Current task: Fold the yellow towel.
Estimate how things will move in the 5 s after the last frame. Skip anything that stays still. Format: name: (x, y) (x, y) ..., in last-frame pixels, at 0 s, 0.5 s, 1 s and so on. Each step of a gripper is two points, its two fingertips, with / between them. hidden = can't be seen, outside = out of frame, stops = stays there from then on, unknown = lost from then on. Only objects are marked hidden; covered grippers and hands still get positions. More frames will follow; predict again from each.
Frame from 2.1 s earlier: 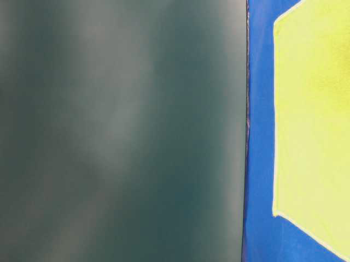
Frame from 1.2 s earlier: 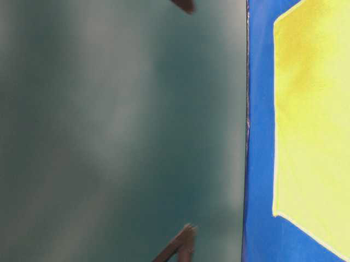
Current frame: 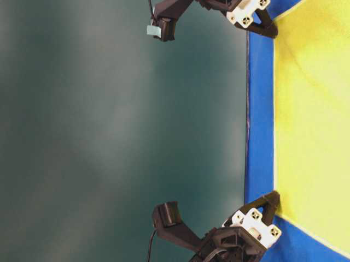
yellow towel: (314, 122) (305, 121) (304, 121) (326, 128) (328, 128) (331, 127) (331, 128) (331, 129) (332, 129) (330, 128) (320, 129)
left gripper: (278, 194)/(276, 192) (254, 193)/(252, 191) (258, 205)/(255, 202) (306, 236)/(301, 229) (326, 245)/(323, 239) (346, 253)/(345, 249) (336, 246)/(327, 238) (313, 221)/(294, 214) (320, 219)/(308, 213) (326, 222)/(322, 217) (300, 222)/(297, 218)
right gripper: (277, 34)/(274, 38) (256, 33)/(254, 37) (258, 29)/(255, 33) (291, 9)/(287, 13) outside outside outside outside outside outside (275, 0)/(272, 0)

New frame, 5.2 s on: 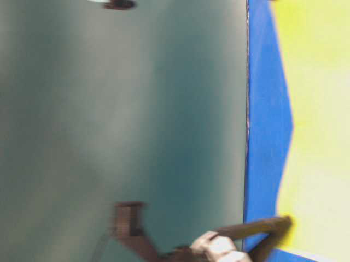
yellow towel: (316, 129) (283, 123) (259, 113) (249, 64) (243, 39) (263, 26) (285, 34) (308, 77) (307, 87) (309, 100) (311, 104)
left gripper: (291, 222)/(288, 218) (241, 218)/(236, 213) (220, 180)/(215, 175) (185, 43)/(180, 35) (188, 0)/(180, 0) outside outside (316, 63)/(309, 60) (312, 109)/(294, 106) (268, 173)/(248, 163) (212, 220)/(200, 206)
right gripper: (275, 0)/(272, 0) outside (196, 12)/(192, 15) (172, 61)/(170, 64) (186, 63)/(183, 66) outside outside (220, 113)/(217, 116) (217, 115)/(214, 118) (203, 112)/(199, 115) (182, 61)/(178, 65)

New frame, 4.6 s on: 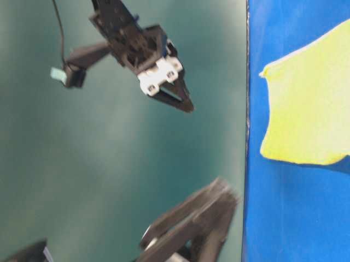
yellow towel: (311, 104) (311, 104) (311, 104) (311, 104) (311, 104) (311, 104) (311, 104) (310, 104) (298, 98) (291, 98) (301, 91)
left gripper: (236, 196)/(223, 180) (207, 225)/(195, 213) (189, 241)/(179, 231) (201, 221)/(192, 212) (230, 176)/(225, 170) (263, 146)/(260, 143) (274, 149)/(271, 146) (270, 147)/(267, 145) (241, 138)/(238, 136) (229, 137)/(225, 134) (269, 144)/(264, 140)
right gripper: (193, 108)/(190, 112) (179, 50)/(175, 54) (171, 17)/(166, 20) (188, 28)/(183, 31) (226, 54)/(222, 58) (268, 71)/(265, 76) (277, 76)/(274, 79) (270, 76)/(268, 80) (243, 72)/(240, 76) (230, 68)/(226, 71) (255, 52)/(251, 57)

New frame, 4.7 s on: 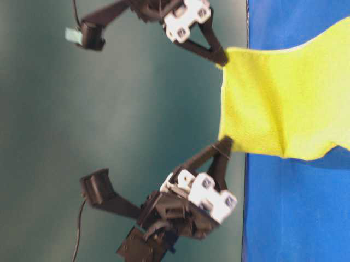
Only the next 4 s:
yellow towel: (290, 94) (307, 90) (323, 85) (324, 88) (323, 91) stops
left gripper: (232, 140)/(228, 137) (290, 146)/(285, 142) (348, 152)/(342, 147) (349, 150)/(329, 144) (252, 166)/(229, 154) (159, 234)/(147, 209) outside outside outside
right gripper: (227, 61)/(223, 65) (271, 47)/(267, 52) (315, 34)/(310, 39) (321, 36)/(312, 43) (272, 23)/(254, 33) (171, 0)/(165, 5) outside outside outside

